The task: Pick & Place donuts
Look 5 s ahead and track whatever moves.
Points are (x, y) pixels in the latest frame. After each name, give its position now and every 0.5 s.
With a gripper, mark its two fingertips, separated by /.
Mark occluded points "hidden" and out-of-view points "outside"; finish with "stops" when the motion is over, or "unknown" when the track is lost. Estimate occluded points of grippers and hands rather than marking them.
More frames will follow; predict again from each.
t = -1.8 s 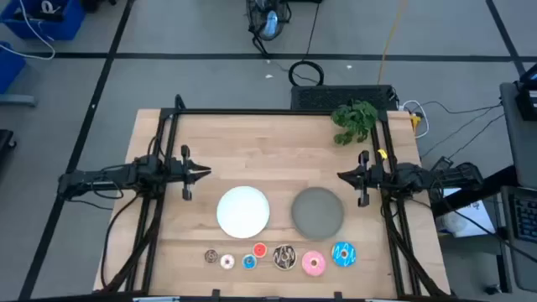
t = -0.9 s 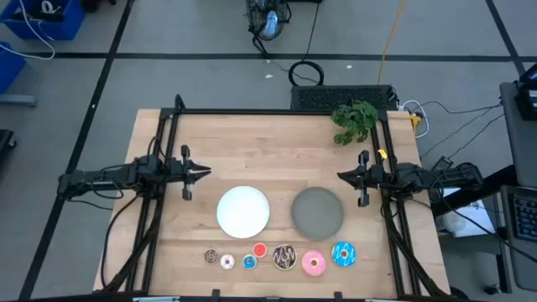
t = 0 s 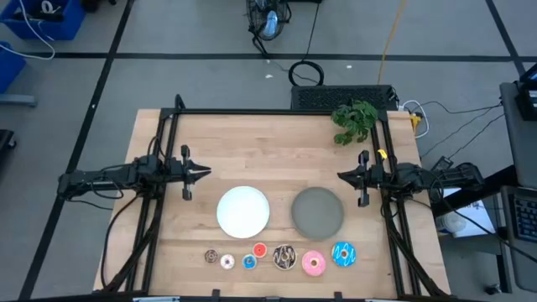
robot's left gripper: (212, 169)/(212, 171) (212, 169)/(212, 171) (212, 169)/(212, 171) (212, 169)/(212, 171) (212, 169)/(212, 171) (212, 169)/(212, 171) (212, 169)/(212, 171) (211, 167)/(211, 169) (211, 161)/(212, 163) stops
robot's right gripper: (336, 177)/(336, 177) (336, 177)/(336, 177) (336, 177)/(336, 177) (336, 177)/(336, 177) (336, 177)/(336, 177) (336, 177)/(336, 177) (336, 177)/(336, 177) (336, 177)/(336, 177) (338, 174)/(338, 174) (338, 183)/(338, 183) (332, 227)/(332, 227)

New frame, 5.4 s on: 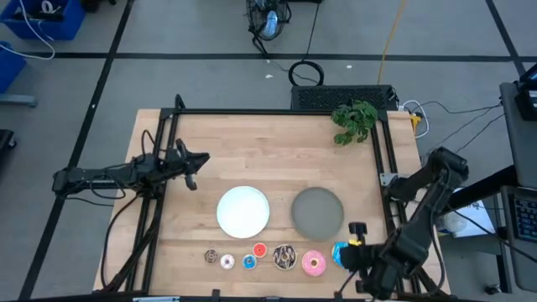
large blue donut: (343, 253) (343, 253) (343, 253) (343, 253) (343, 253) (345, 254) (346, 255) (347, 250) (349, 241) (350, 232) (344, 230)
robot's right gripper: (341, 255)/(341, 255) (342, 252)/(342, 251) (348, 251)/(349, 241) (345, 255)/(346, 240) (343, 253)/(344, 239) (345, 252)/(346, 243) (344, 252)/(344, 250) (346, 248)/(346, 247) (352, 237)/(352, 237) (352, 227)/(352, 226) (349, 225)/(349, 225)

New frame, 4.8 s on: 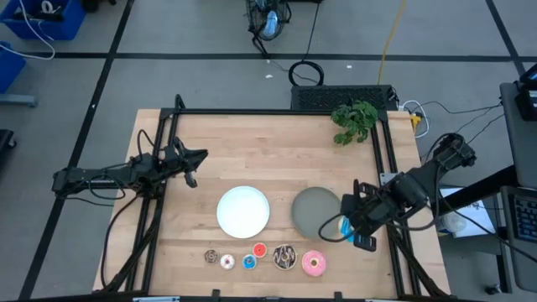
large blue donut: (351, 229) (334, 232) (321, 210) (316, 188) (312, 195) (317, 200) stops
robot's right gripper: (352, 225)/(352, 224) (337, 229)/(337, 228) (323, 205)/(323, 204) (318, 183)/(318, 182) (312, 189)/(312, 189) (318, 197)/(318, 196) (318, 199)/(318, 199) (316, 202)/(318, 198) (316, 202)/(319, 193) (316, 200)/(318, 188) (315, 195)/(317, 183)

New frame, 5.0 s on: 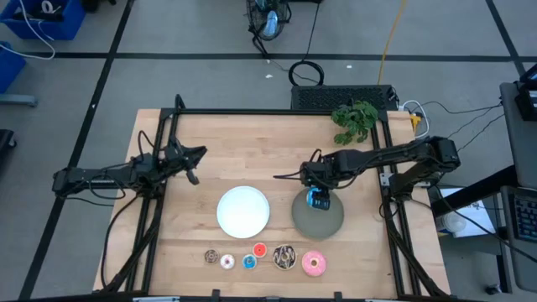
robot's right gripper: (315, 195)/(317, 183) (319, 198)/(319, 196) (320, 221)/(320, 221) (323, 239)/(323, 239) (312, 251)/(312, 251) (314, 256)/(314, 256) (313, 264)/(313, 253) stops

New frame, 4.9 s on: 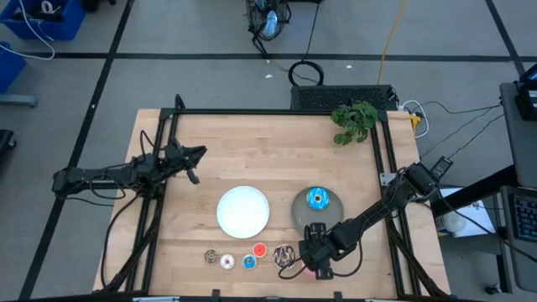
large pink donut: (313, 263) (312, 263) (317, 257) (321, 247) (319, 234) (321, 216) (326, 217) (331, 221) stops
robot's right gripper: (314, 261)/(313, 251) (310, 259)/(310, 258) (319, 245)/(319, 245) (322, 243)/(322, 242) (320, 223)/(320, 223) (326, 205)/(326, 205) (326, 216)/(326, 215) (330, 217)/(330, 217) (331, 217)/(331, 216) (330, 220)/(331, 214) (331, 222)/(333, 211)

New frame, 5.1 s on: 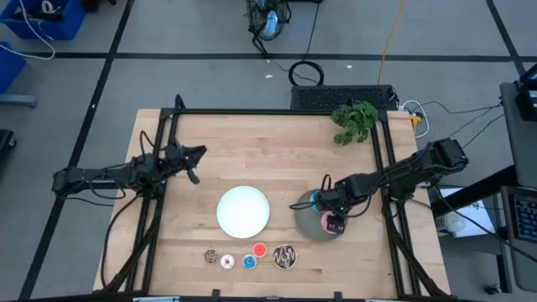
large chocolate striped donut: (284, 257) (284, 257) (284, 257) (284, 257) (284, 257) (284, 257) (284, 257) (290, 249) (303, 232) (313, 217) (313, 211)
robot's right gripper: (330, 222)/(332, 210) (314, 220)/(315, 208) (298, 236)/(298, 228) (281, 248)/(280, 246) (277, 248)/(277, 245) (284, 254)/(281, 241) (285, 254)/(282, 240) (286, 251)/(285, 247) (299, 228)/(299, 227) (312, 211)/(312, 210) (309, 210)/(309, 209)

